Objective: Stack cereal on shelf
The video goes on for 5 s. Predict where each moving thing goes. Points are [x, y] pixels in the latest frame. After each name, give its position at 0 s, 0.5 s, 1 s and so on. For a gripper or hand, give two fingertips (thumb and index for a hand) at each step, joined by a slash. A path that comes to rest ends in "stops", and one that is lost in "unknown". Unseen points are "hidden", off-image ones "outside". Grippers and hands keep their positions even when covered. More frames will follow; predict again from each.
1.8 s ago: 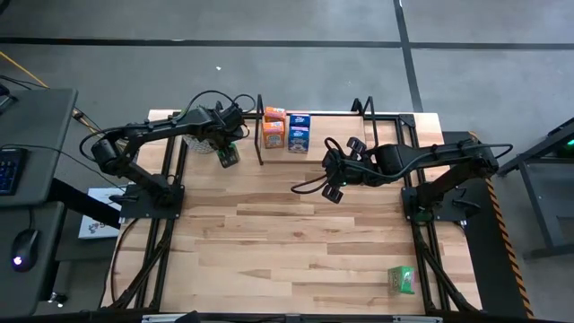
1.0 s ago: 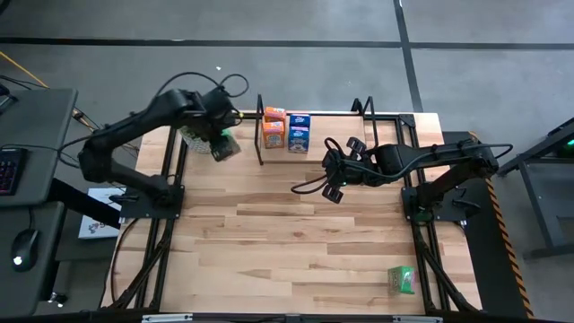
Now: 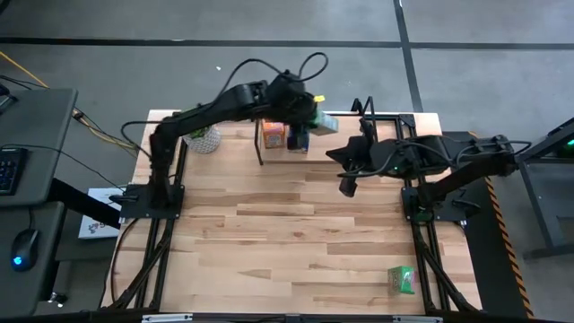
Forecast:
green cereal box: [324, 124] [328, 129] [328, 132] [325, 134] [327, 135] [328, 135] [326, 132] [326, 131] [326, 130] [326, 129] hidden
human hand: outside [305, 316]/[280, 320] [303, 315]/[286, 321] [302, 317]/[287, 321] [308, 310]/[288, 319] [310, 306]/[291, 318] [313, 304]/[294, 317] [308, 306]/[288, 318] [298, 309]/[277, 319] outside outside
robot's left gripper: [315, 115]/[315, 125] [323, 122]/[322, 131] [326, 124]/[325, 132] [321, 126]/[320, 135] [325, 129]/[324, 138] [326, 128]/[325, 139] [330, 121]/[328, 135] [334, 114]/[333, 129] [303, 92]/[306, 108] [281, 103]/[283, 117] [244, 129]/[246, 145]
robot's right gripper: [327, 154]/[327, 154] [327, 155]/[327, 155] [327, 155]/[327, 155] [327, 154]/[327, 154] [327, 152]/[327, 152] [327, 153]/[327, 153] [327, 153]/[327, 153] [327, 153]/[327, 153] [327, 153]/[327, 153] [328, 156]/[328, 156] [293, 147]/[293, 147]

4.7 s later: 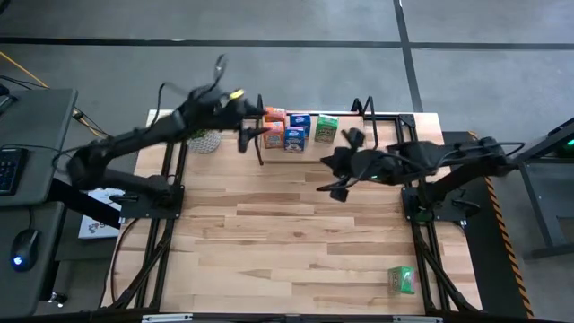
robot's left gripper: [270, 113]/[272, 127] [234, 134]/[234, 150] stops
robot's right gripper: [321, 160]/[321, 160] [286, 133]/[286, 133] [278, 134]/[278, 134] [281, 133]/[281, 133] [279, 136]/[279, 136] [283, 137]/[283, 137] [284, 143]/[284, 143] [330, 176]/[330, 176] [354, 222]/[358, 219] [383, 266]/[403, 258] [397, 277]/[418, 274]

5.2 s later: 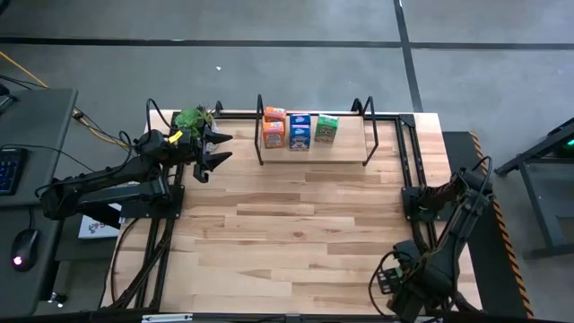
green cereal box: [401, 280] [401, 280] [401, 280] hidden hidden hidden [328, 173] [327, 154] [325, 141] stops
robot's right gripper: [399, 279]/[421, 276] [397, 283]/[417, 280] [393, 287]/[413, 283] [395, 284]/[411, 280] [394, 279]/[404, 277] [352, 263]/[357, 259] [329, 182]/[333, 176] [328, 148]/[331, 142] [324, 148]/[326, 142] stops

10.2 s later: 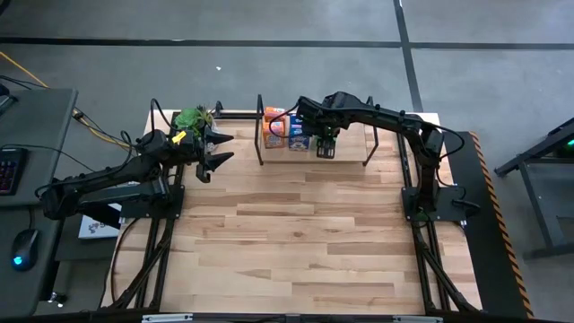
robot's left gripper: [234, 138]/[234, 152] [234, 138]/[234, 152] [234, 144]/[234, 159] [233, 162]/[231, 173] [232, 194]/[232, 194] [231, 198]/[231, 198] [231, 199]/[231, 199] [231, 199]/[231, 199] [232, 199]/[231, 199] [226, 197]/[226, 197] [225, 195]/[225, 195]
robot's right gripper: [323, 143]/[325, 133] [326, 141]/[328, 126] [326, 142]/[329, 128] [339, 147]/[343, 133] [347, 157]/[351, 142] [346, 167]/[349, 152] [350, 177]/[351, 162] [359, 183]/[359, 169] [357, 185]/[358, 171] [358, 184]/[359, 170] [361, 182]/[361, 168]

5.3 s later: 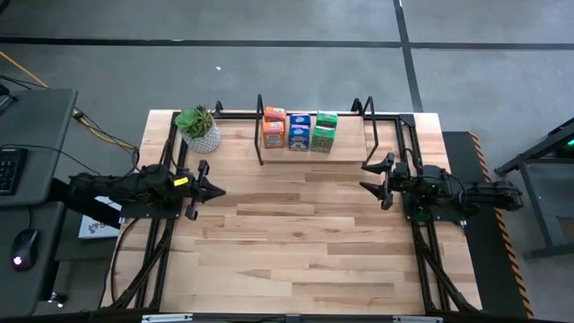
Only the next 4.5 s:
human hand: outside outside [20, 282]/[4, 249] [29, 276]/[19, 245] [36, 272]/[20, 241] stops

